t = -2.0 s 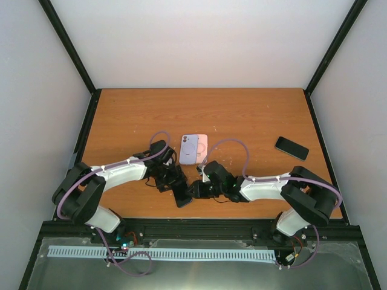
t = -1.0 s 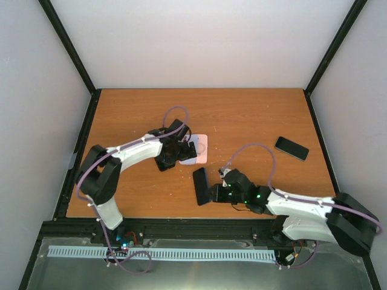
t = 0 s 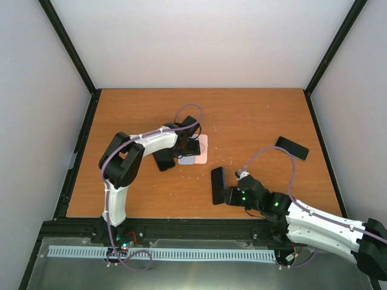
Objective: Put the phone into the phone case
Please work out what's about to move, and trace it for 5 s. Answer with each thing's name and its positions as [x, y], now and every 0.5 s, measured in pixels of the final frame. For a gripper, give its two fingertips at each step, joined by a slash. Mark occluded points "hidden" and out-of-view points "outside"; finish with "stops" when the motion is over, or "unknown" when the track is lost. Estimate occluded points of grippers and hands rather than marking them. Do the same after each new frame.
black phone with blue edge: [218, 185] [222, 184] [219, 188] [217, 191] [210, 189] [201, 187] [199, 187] [195, 186] [191, 186] stops
lavender phone case: [187, 149] [190, 165] [202, 181] [207, 189] [199, 188] [185, 190] [184, 189] [187, 189] [190, 189] stops
robot's left gripper: [177, 155]/[196, 153] [179, 171]/[195, 167] [201, 187]/[214, 182] [198, 196]/[213, 189] [192, 192]/[208, 185] [176, 188]/[191, 179] [174, 193]/[188, 186] [179, 194]/[192, 187] stops
robot's right gripper: [222, 191]/[223, 191] [226, 191]/[227, 191] [221, 191]/[222, 191] [221, 196]/[222, 197] [216, 195]/[216, 195] [206, 191]/[207, 192] [203, 191]/[204, 192] [199, 191]/[200, 191] [196, 191]/[197, 191] [191, 190]/[192, 191] [196, 191]/[201, 192]

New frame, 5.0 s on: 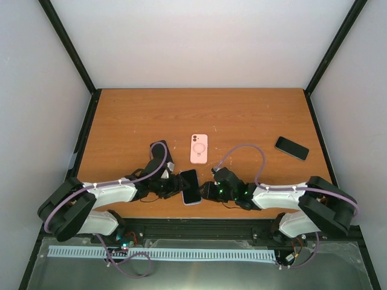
black phone with blue edge: [190, 187] [190, 187] [189, 187] [187, 188] [185, 187] [184, 187] [183, 187] [187, 186] [189, 180] [187, 175] [187, 176]
lavender phone case: [190, 187] [190, 187] [189, 187] [187, 188] [185, 187] [185, 187] [184, 187] [188, 187] [189, 181] [187, 175] [187, 176]
robot's left gripper: [179, 191]/[189, 185] [177, 187]/[185, 182] [180, 187]/[185, 184] [179, 188]/[185, 184] [178, 190]/[185, 184] [177, 192]/[185, 187] [176, 193]/[184, 187] [175, 194]/[183, 188] [175, 187]/[183, 180] [182, 179]/[184, 177] [184, 179]/[184, 179]
robot's right gripper: [197, 190]/[202, 192] [195, 186]/[204, 187] [189, 187]/[197, 189] [189, 187]/[195, 191] [185, 182]/[191, 187] [185, 183]/[189, 186] [187, 186]/[188, 186] [190, 185]/[191, 186] [196, 180]/[197, 180] [195, 175]/[195, 176] [194, 177]/[196, 177]

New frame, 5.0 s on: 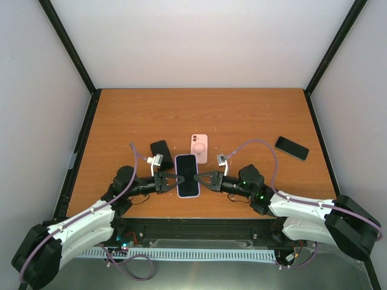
black phone with blue edge: [187, 176] [187, 175] [187, 176] [187, 178] [188, 187] [190, 188] [191, 188] [190, 186] [184, 185] [181, 187] [179, 188]
lavender phone case: [187, 176] [187, 175] [187, 176] [187, 178] [188, 187] [190, 188] [191, 188] [190, 186] [184, 185] [181, 187] [179, 188]
robot's left gripper: [184, 179]/[184, 179] [184, 179]/[184, 179] [183, 179]/[184, 178] [184, 181]/[184, 182] [184, 190]/[184, 191] [185, 190]/[185, 191] [186, 189]/[187, 189] [187, 187]/[187, 188] [180, 187]/[181, 186] [177, 188]/[179, 188] [170, 191]/[176, 188]
robot's right gripper: [194, 177]/[196, 177] [193, 184]/[195, 185] [194, 187]/[194, 187] [194, 183]/[197, 184] [192, 174]/[196, 175] [196, 172]/[197, 172] [198, 173]/[201, 173] [200, 173]/[202, 173] [202, 175]/[215, 178] [205, 179]/[220, 183] [207, 179]/[224, 182]

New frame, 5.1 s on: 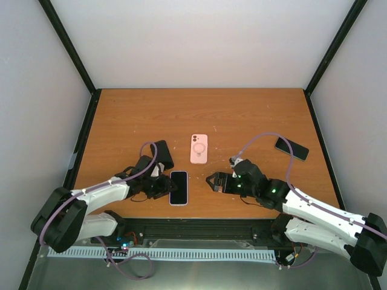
pink phone case: [199, 149] [199, 149] [199, 149] [199, 149] [199, 149] [199, 149] [202, 155] [198, 161] [191, 166] [191, 169] [192, 171]
robot's left gripper: [168, 191]/[177, 187] [161, 176]/[178, 169] [156, 172]/[174, 167] [152, 169]/[170, 164] [146, 167]/[164, 161] [144, 167]/[161, 160] [149, 171]/[165, 163] [165, 168]/[175, 162] [176, 158]/[182, 155] [184, 157]/[184, 157] [186, 161]/[186, 161]
robot's right gripper: [207, 179]/[225, 181] [220, 159]/[241, 164] [240, 140]/[256, 146] [205, 142]/[223, 147] [191, 149]/[212, 151] [189, 152]/[209, 151] [195, 158]/[211, 158] [190, 168]/[203, 168] [188, 171]/[195, 170] [188, 173]/[195, 173] [193, 172]/[204, 173]

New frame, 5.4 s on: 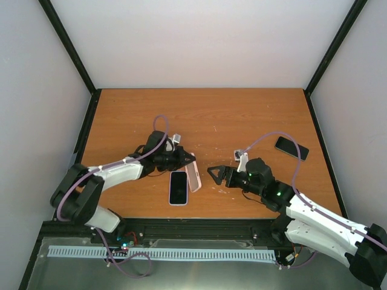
pink phone case: [193, 173] [204, 172] [209, 173] stops
black phone with pale green edge: [292, 148] [292, 148] [292, 148] [292, 148] [292, 148] [292, 148] [289, 151] [281, 163] [278, 168] [266, 170] [253, 169]
robot's left gripper: [195, 159]/[195, 159] [199, 162]/[206, 158] [184, 159]/[199, 152] [169, 165]/[186, 159] [167, 166]/[184, 160] [166, 166]/[183, 160] [165, 166]/[182, 161] [165, 170]/[182, 165] [165, 173]/[180, 166] stops
robot's right gripper: [208, 169]/[223, 170] [216, 169]/[234, 171] [234, 145]/[254, 152] [259, 125]/[279, 132] [274, 126]/[294, 133] [279, 133]/[298, 141] [277, 136]/[295, 146] [270, 143]/[286, 157] [272, 150]/[288, 164] [266, 157]/[281, 172] [246, 162]/[262, 173]

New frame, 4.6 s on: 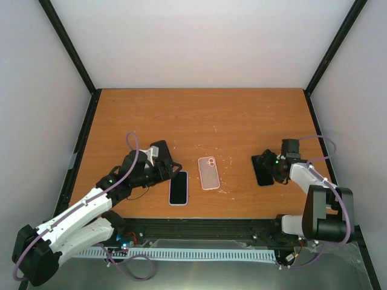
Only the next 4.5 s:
black phone with pale green edge: [262, 170] [253, 169] [252, 170] [241, 172] [217, 168] [205, 165] [209, 171] [210, 173] stops
robot's left gripper: [167, 173]/[181, 167] [167, 175]/[182, 168] [167, 175]/[182, 169] [165, 175]/[180, 168] [163, 177]/[177, 168] [161, 177]/[175, 168] [161, 178]/[174, 169] [161, 180]/[175, 170] [162, 180]/[176, 170] [167, 169]/[180, 161]
robot's right gripper: [258, 160]/[272, 174] [244, 163]/[262, 173] [245, 164]/[262, 169] [235, 168]/[251, 170] [209, 164]/[225, 165] [196, 160]/[211, 161] [199, 166]/[214, 166] [202, 168]/[217, 169] [199, 168]/[217, 171] [211, 168]/[224, 170]

